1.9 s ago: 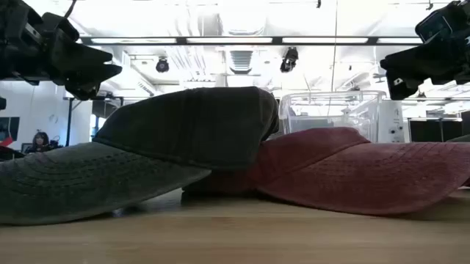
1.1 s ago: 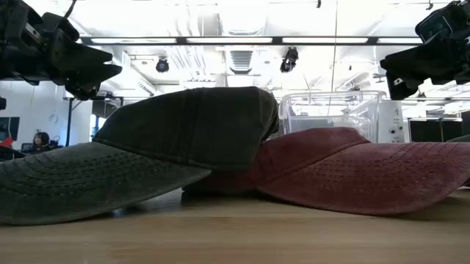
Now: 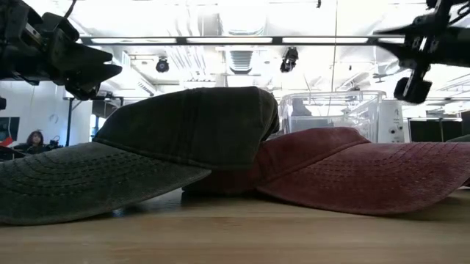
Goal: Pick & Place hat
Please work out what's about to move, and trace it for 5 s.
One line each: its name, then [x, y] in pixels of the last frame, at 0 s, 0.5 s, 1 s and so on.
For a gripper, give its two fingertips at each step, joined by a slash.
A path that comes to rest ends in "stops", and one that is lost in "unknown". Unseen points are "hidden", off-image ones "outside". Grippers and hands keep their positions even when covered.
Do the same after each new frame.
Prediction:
red baseball cap: [330, 170] [330, 170] [330, 170] [330, 170] [328, 170] [311, 168] [278, 163] [262, 113] [297, 53] [344, 79] [335, 109]
dark green baseball cap: [137, 154] [137, 154] [137, 154] [137, 154] [136, 154] [131, 156] [123, 158] [120, 140] [111, 131] [93, 164] [93, 164]
dark green baseball cap: [457, 158] [457, 158] [457, 158] [457, 158] [455, 159] [446, 159] [434, 159] [427, 158] stops
robot's right gripper: [372, 34]/[371, 39] [350, 9]/[349, 13] outside outside [454, 109]/outside [356, 135]/[405, 172] [327, 141]/[340, 152] [319, 83]/[319, 83] outside [355, 24]/[355, 24] [341, 47]/[343, 48]

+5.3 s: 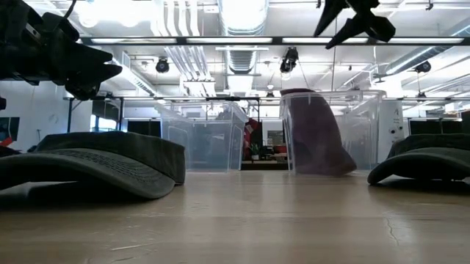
dark green baseball cap: [93, 164] [93, 164] [93, 164] [88, 162] [84, 161] [85, 155] [97, 128] [159, 86] [203, 78] [208, 104] [205, 136]
robot's left gripper: [117, 74]/[109, 65] [119, 48]/[116, 30] [115, 24]/[109, 5] [59, 73]/[45, 52] [65, 123]/[49, 112] [51, 141]/[35, 124] [101, 98]/[86, 73] outside outside outside outside
robot's right gripper: [313, 39]/[323, 49] [316, 19]/[327, 36] outside/[346, 28] [204, 6]/[233, 46] [34, 67]/[65, 121] [89, 127]/[109, 159] [118, 92]/[138, 116] [198, 31]/[198, 32] outside [219, 72]/[221, 74] [221, 48]/[237, 61]

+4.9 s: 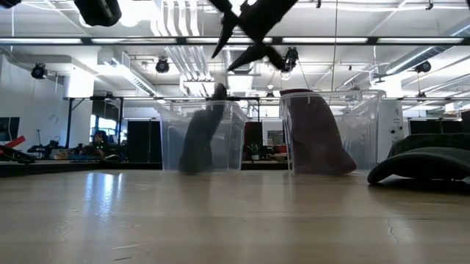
dark green baseball cap: [427, 158] [427, 158] [419, 163] [361, 164] [257, 163] [209, 165] [199, 161] [184, 150] [169, 139] [177, 128] [190, 118]
robot's left gripper: outside outside [157, 54]/[154, 32] [112, 104]/[113, 78] [143, 131]/[153, 110] [107, 126]/[118, 115] [96, 150]/[108, 139] [97, 153]/[104, 135] [124, 90]/[124, 89] outside [186, 34]/[186, 34]
robot's right gripper: [212, 59]/[225, 70] [350, 55]/[377, 61] [425, 128]/[460, 122] [314, 154]/[341, 175] [255, 99]/[275, 119] [219, 142]/[243, 160] [183, 188]/[214, 210] [177, 183]/[208, 205] [159, 136]/[188, 160] [266, 7]/[285, 28] [287, 18]/[305, 35]

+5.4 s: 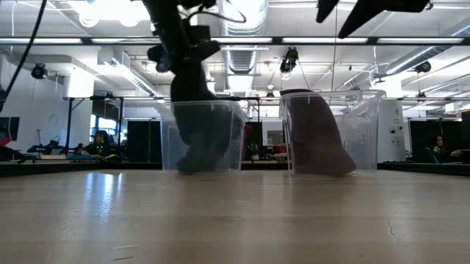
dark green baseball cap: [209, 140] [218, 145] stops
clear plastic bin: [202, 136] [212, 136] stops
robot's left gripper: [193, 85]/[194, 85] [194, 73]/[197, 73] outside outside outside outside [83, 22]/[70, 10] [84, 26]/[71, 14] [97, 33]/[87, 23] [107, 41]/[99, 32] [107, 42]/[100, 32]
robot's right gripper: [320, 22]/[338, 37] [328, 22]/[344, 36] outside outside outside [375, 14]/[367, 35] [395, 6]/[376, 31] [386, 20]/[371, 43] [379, 18]/[367, 39] [375, 15]/[367, 35] [370, 25]/[362, 43]

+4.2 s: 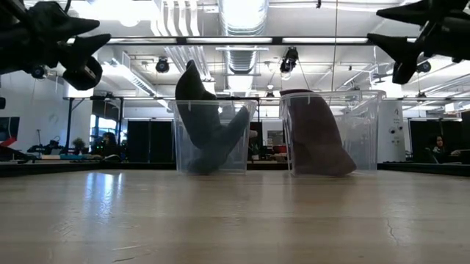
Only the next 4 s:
robot's left gripper: [105, 39]/[96, 29] [107, 42]/[100, 32] [112, 48]/[105, 41] [111, 69]/[104, 64] stops
robot's right gripper: [376, 15]/[367, 35] [372, 21]/[364, 40] [366, 42]/[361, 53] [403, 53]/[380, 62] [402, 51]/[381, 63] [380, 63]/[367, 72] stops

